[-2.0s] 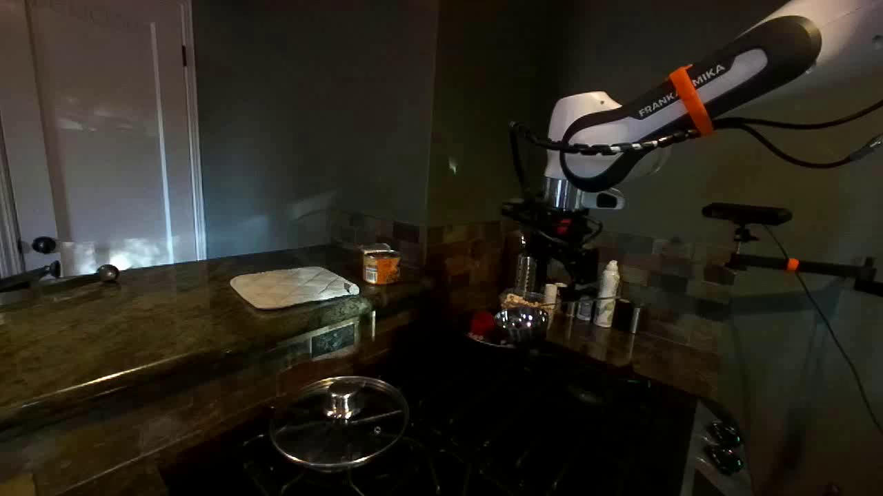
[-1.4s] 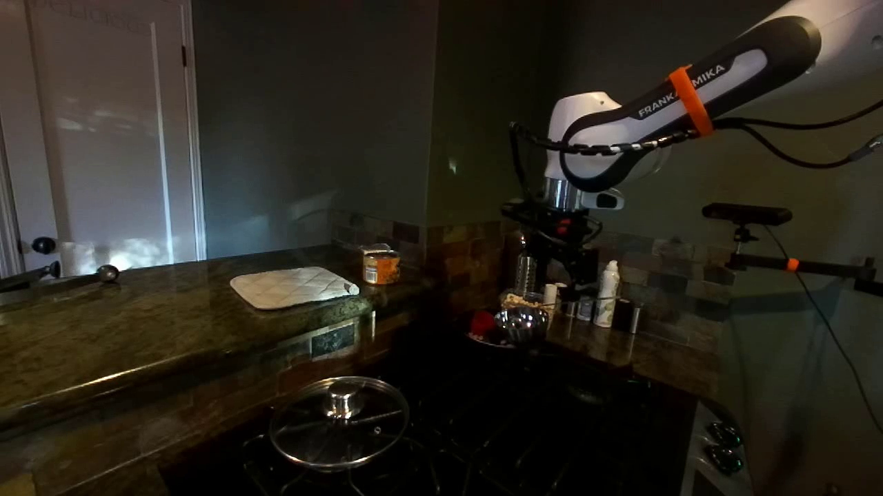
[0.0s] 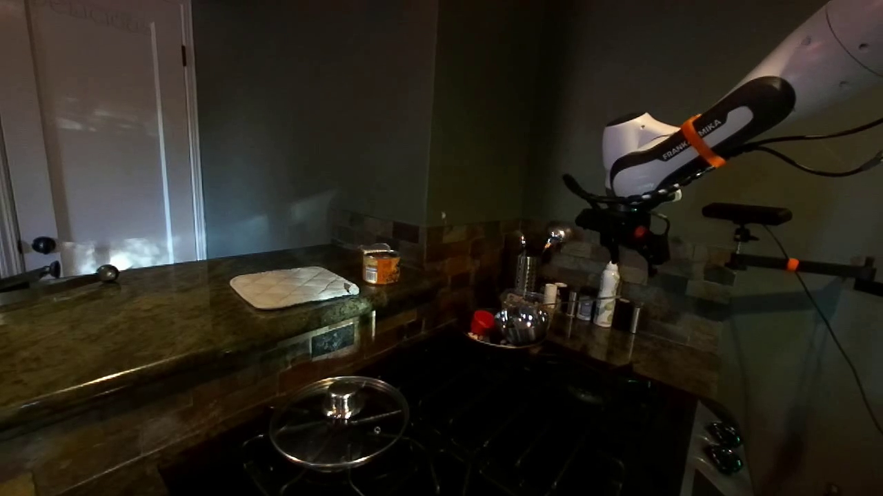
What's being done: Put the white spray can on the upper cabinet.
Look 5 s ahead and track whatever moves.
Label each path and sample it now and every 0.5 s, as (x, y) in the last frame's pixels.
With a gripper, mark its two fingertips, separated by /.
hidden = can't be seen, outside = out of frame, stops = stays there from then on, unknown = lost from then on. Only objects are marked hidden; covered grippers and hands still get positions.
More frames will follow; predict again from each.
white spray can: (607, 295) (607, 295) (607, 295) (607, 295) (607, 295) (607, 295) (607, 295) (607, 295) (603, 290) (591, 284) (574, 266)
gripper: (653, 274)/(618, 263) (656, 274)/(620, 265) (662, 269)/(626, 267) (656, 270)/(621, 267) (635, 264)/(603, 260) (622, 275)/(592, 270) (630, 279)/(601, 273) (624, 280)/(603, 275) (618, 275)/(601, 271) (603, 271)/(584, 268) (593, 240)/(573, 238)

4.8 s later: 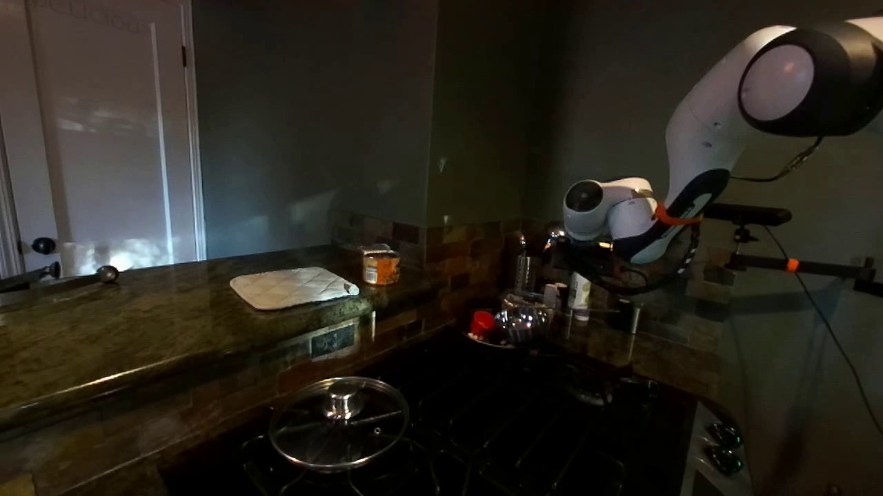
white spray can: (582, 277) (561, 251) (524, 249) (497, 236) (445, 232) (385, 232) (325, 232) (263, 250) (214, 259) (213, 214) (205, 236)
gripper: (595, 257)/(575, 255) (579, 225)/(559, 223) (532, 227)/(511, 225) (518, 220)/(498, 218) (416, 223)/(394, 223) (324, 223)/(300, 231) (315, 202)/(293, 211) (265, 191)/(243, 199) (204, 226)/(181, 240) (218, 180)/(192, 184) (209, 213)/(181, 219)

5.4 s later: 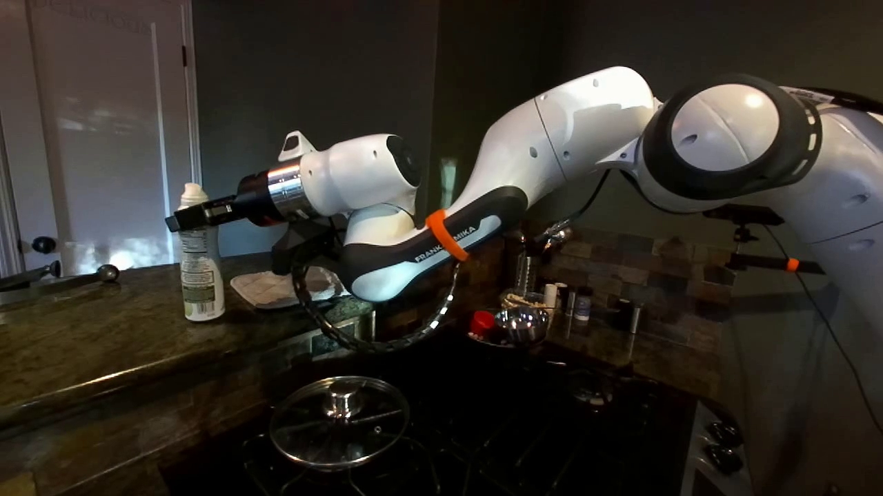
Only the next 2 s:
gripper: (200, 219)/(170, 227) (206, 220)/(176, 226) (213, 214)/(183, 218) (210, 220)/(179, 226) (224, 213)/(176, 227)

